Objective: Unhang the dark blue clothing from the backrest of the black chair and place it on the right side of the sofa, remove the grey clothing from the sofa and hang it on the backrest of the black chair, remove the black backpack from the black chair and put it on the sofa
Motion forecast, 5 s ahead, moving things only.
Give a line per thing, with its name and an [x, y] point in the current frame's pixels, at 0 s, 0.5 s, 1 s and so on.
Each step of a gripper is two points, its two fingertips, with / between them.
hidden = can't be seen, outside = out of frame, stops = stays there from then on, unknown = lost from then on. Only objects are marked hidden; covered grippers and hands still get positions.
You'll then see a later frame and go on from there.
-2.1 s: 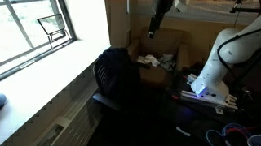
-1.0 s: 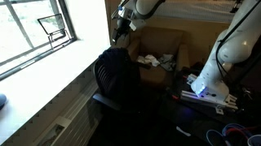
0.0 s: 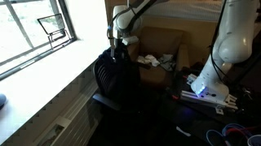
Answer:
dark blue clothing: [115, 59] [115, 59] [115, 59] [115, 58] [115, 58] [119, 56] [129, 55] [140, 55] [158, 55] [167, 59] [163, 67]
gripper: [122, 58]/[115, 62] [123, 59]/[115, 63] [122, 61]/[113, 63] [118, 61]/[112, 62] [116, 62]/[115, 62] [125, 52]/[124, 53] [140, 44]/[139, 44] [141, 44]/[141, 44] [164, 38]/[164, 37] [166, 40]/[166, 40] [164, 54]/[164, 53]

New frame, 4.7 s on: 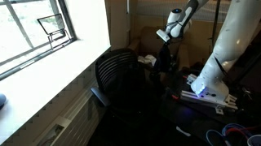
dark blue clothing: [162, 63] [164, 70] [167, 73] stops
gripper: [165, 45]/[165, 45] [166, 57]/[166, 56] [174, 53]/[173, 52] [174, 51]/[172, 47] [175, 58]/[175, 53] [176, 58]/[176, 53] [177, 57]/[177, 51] [175, 56]/[175, 50] [166, 54]/[165, 48] [164, 56]/[164, 50] [162, 60]/[161, 55]

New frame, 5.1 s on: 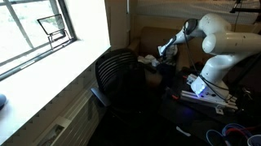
grey clothing: [167, 62] [167, 62] [167, 62] [167, 62] [167, 62] [167, 62] [167, 62] [167, 61] [168, 55] [165, 51] [160, 42]
gripper: [162, 60]/[161, 55] [163, 66]/[160, 62] [168, 61]/[164, 57] [168, 62]/[165, 57] [167, 65]/[165, 60] [167, 60]/[166, 57] [165, 62]/[165, 61] [164, 58]/[164, 58] [165, 38]/[165, 37] [164, 32]/[164, 32] [159, 13]/[159, 12]

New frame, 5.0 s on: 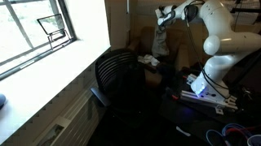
grey clothing: [160, 42] [146, 32] [137, 26] [126, 21] [118, 24] [124, 21] [109, 27] [107, 29] [112, 28] [97, 35] [100, 44]
gripper: [159, 13]/[159, 12] outside outside outside outside outside outside outside [106, 3]/[106, 3] outside [97, 14]/[97, 14]

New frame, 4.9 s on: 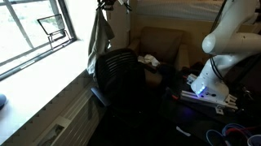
grey clothing: [99, 43] [103, 53] [105, 56] [104, 59] [102, 69] stops
gripper: [97, 9]/[97, 9] [103, 35]/[102, 35] [113, 39]/[113, 39] [113, 39]/[112, 39] [119, 42]/[111, 41] [123, 43]/[110, 41] [141, 47]/[128, 49] [143, 47]/[130, 50] [151, 59]/[141, 67] [149, 60]/[140, 66] [154, 59]/[146, 64]

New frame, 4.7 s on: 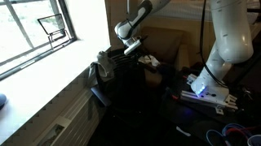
gripper: [150, 60]/[141, 66] [155, 60]/[147, 64] [152, 61]/[144, 62] [150, 63]/[144, 62] [142, 63]/[135, 60] [140, 65]/[134, 63] [141, 68]/[134, 67] [143, 69]/[136, 69] [142, 70]/[137, 69] [140, 70]/[138, 69] [140, 68]/[139, 67]

